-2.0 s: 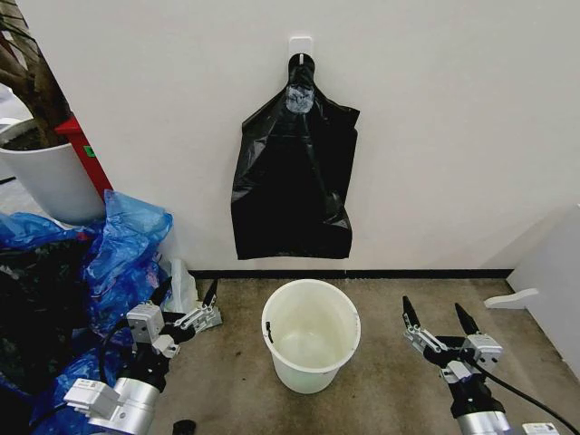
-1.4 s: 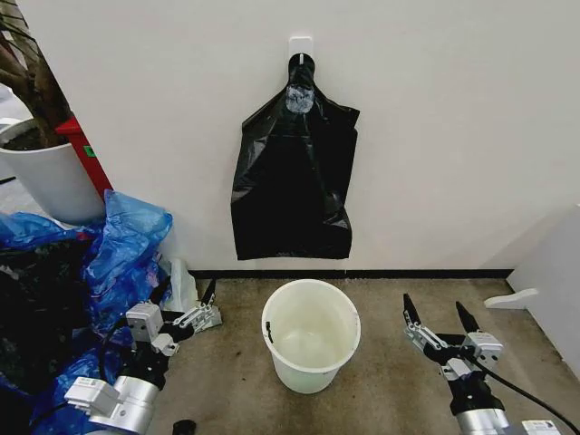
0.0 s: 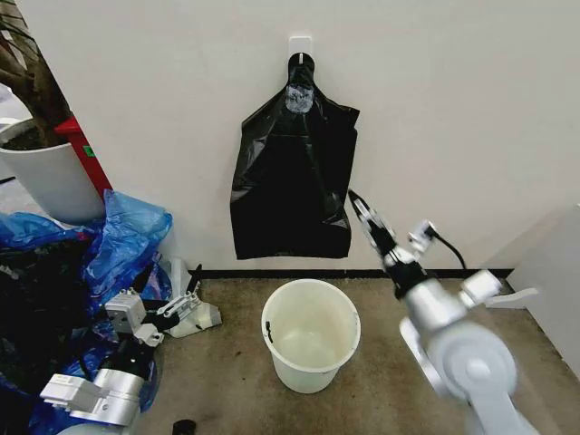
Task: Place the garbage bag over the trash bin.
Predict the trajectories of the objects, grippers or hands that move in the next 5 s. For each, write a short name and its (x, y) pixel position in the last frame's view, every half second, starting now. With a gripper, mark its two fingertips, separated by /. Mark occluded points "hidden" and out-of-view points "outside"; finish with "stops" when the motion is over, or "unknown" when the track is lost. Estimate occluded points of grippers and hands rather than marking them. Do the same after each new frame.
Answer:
black garbage bag: (294, 177) (294, 177) (294, 177) (293, 176) (292, 175) (292, 175) (293, 173) (293, 173) (296, 172) (298, 166) (298, 166)
robot's left gripper: (151, 265)/(195, 267) (146, 265)/(192, 267) (145, 263)/(192, 264) (144, 262)/(191, 263) (142, 262)/(190, 263) (144, 260)/(192, 262) (142, 258)/(191, 259) (141, 258)/(189, 258) (140, 258)/(188, 258) (146, 258)/(193, 258) (148, 259)/(195, 260)
robot's right gripper: (356, 208)/(346, 187) (308, 157)/(306, 122) (305, 118)/(301, 78) (303, 112)/(296, 73) (302, 95)/(294, 54) (299, 83)/(294, 56) (296, 74)/(296, 70) (295, 79)/(295, 79) (289, 124)/(289, 124) (293, 198)/(293, 198) (300, 257)/(299, 257)

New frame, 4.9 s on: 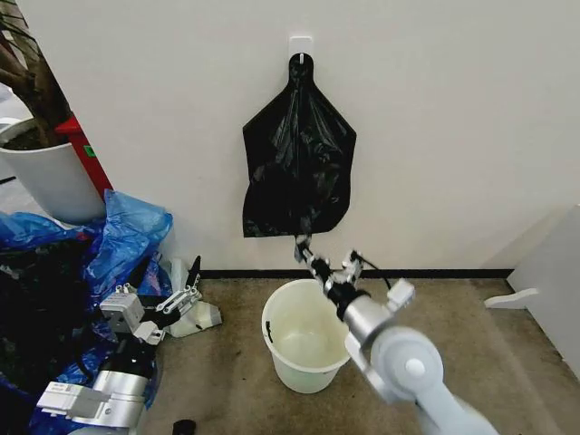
robot's left gripper: (147, 259)/(194, 259) (154, 259)/(200, 261) (155, 260)/(202, 262) (186, 249)/(228, 255) (216, 198)/(256, 207) (224, 150)/(264, 154) (253, 123)/(297, 128) (264, 147)/(305, 158) (238, 146)/(279, 155) (189, 141)/(232, 148) (180, 135)/(226, 144)
robot's right gripper: (299, 243)/(298, 243) (302, 275)/(302, 275) (313, 216)/(313, 216) (312, 218)/(311, 217) (313, 215)/(313, 215) (301, 221)/(301, 221) (300, 226)/(300, 226) (297, 230)/(297, 230) (302, 232)/(302, 232) stops

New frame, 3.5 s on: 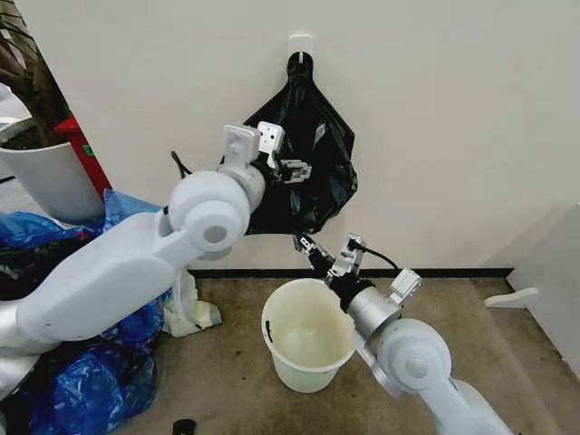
robot's left gripper: (264, 147)/(305, 158) (238, 146)/(279, 155) (189, 141)/(232, 148) (180, 135)/(226, 144) (206, 124)/(255, 141) (257, 152)/(299, 167) (253, 157)/(292, 171) (255, 160)/(281, 168) (257, 158)/(262, 160) (244, 143)/(245, 143) (249, 135)/(249, 135)
robot's right gripper: (297, 230)/(297, 230) (302, 232)/(302, 232) (306, 232)/(306, 232) (304, 233)/(304, 233) (301, 237)/(301, 237) (305, 238)/(305, 238) (308, 238)/(308, 238) (312, 237)/(312, 237) (317, 237)/(317, 237) (321, 237)/(321, 237) (344, 230)/(328, 232)

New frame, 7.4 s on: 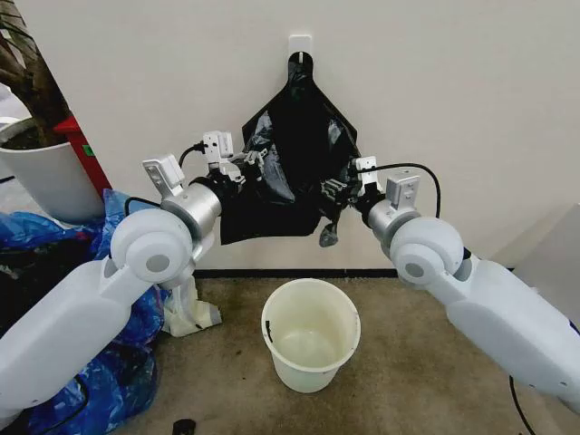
black garbage bag: (291, 165) (290, 164) (289, 163) (291, 159) (306, 158) (322, 177) (307, 235) (311, 244) (317, 243) (322, 243) (328, 244)
robot's left gripper: (266, 143)/(266, 143) (267, 146)/(267, 146) (269, 142)/(269, 142) (263, 109)/(264, 109) (277, 89)/(277, 88) (292, 123)/(293, 123) (273, 146)/(273, 146) (270, 158)/(270, 158) (273, 140)/(273, 140) (275, 178)/(275, 178) (284, 146)/(284, 146)
robot's right gripper: (345, 167)/(320, 172) (337, 167)/(333, 168) (332, 164)/(332, 164) (347, 126)/(347, 126) (379, 92)/(379, 92) (385, 115)/(385, 115) (379, 177)/(379, 177) (385, 182)/(385, 182) (406, 167)/(405, 167) (388, 206)/(388, 206) (408, 169)/(407, 169)

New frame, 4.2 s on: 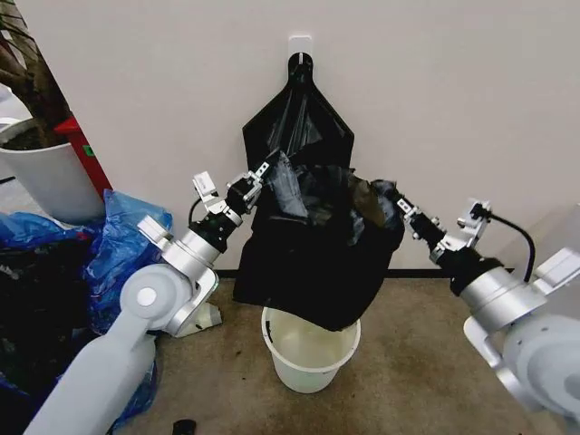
black garbage bag: (319, 242) (325, 244) (330, 244) (330, 271) (320, 289) (316, 294) (312, 298) (310, 300) (309, 317) (311, 327) (309, 335)
robot's left gripper: (273, 155)/(273, 155) (277, 169)/(277, 169) (302, 160)/(302, 160) (293, 213)/(293, 212) (277, 248)/(277, 248) (274, 241)/(274, 241) (270, 284)/(270, 283) (265, 258)/(265, 258) (265, 301)/(266, 301) (245, 314)/(245, 314) (238, 314)/(239, 314)
robot's right gripper: (393, 190)/(393, 190) (402, 185)/(402, 185) (408, 192)/(408, 192) (390, 243)/(389, 243) (374, 249)/(373, 248) (380, 244)/(380, 244) (352, 276)/(352, 276) (356, 266)/(356, 266) (352, 299)/(352, 299) (379, 336)/(379, 336) (384, 334)/(384, 334)

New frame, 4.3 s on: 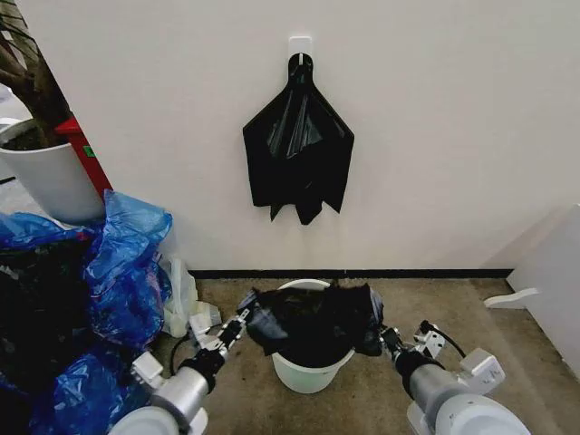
black garbage bag: (312, 324) (310, 331) (308, 339) (306, 346) (302, 350) (303, 346) (307, 336) (314, 334) (315, 330) (313, 324) (312, 327)
robot's left gripper: (251, 305)/(252, 305) (251, 321)/(251, 321) (240, 327)/(240, 327) (238, 358)/(238, 357) (229, 348)/(229, 348) (233, 334)/(233, 334) (237, 323)/(237, 323) (253, 330)/(253, 330) (260, 332)/(261, 332) (254, 325)/(254, 325) (253, 335)/(254, 335)
robot's right gripper: (375, 325)/(375, 325) (376, 343)/(376, 343) (380, 357)/(380, 356) (367, 388)/(366, 388) (363, 381)/(363, 380) (370, 364)/(370, 364) (377, 348)/(377, 348) (375, 331)/(375, 331) (373, 327)/(372, 327) (372, 322)/(372, 322) (374, 330)/(370, 328)

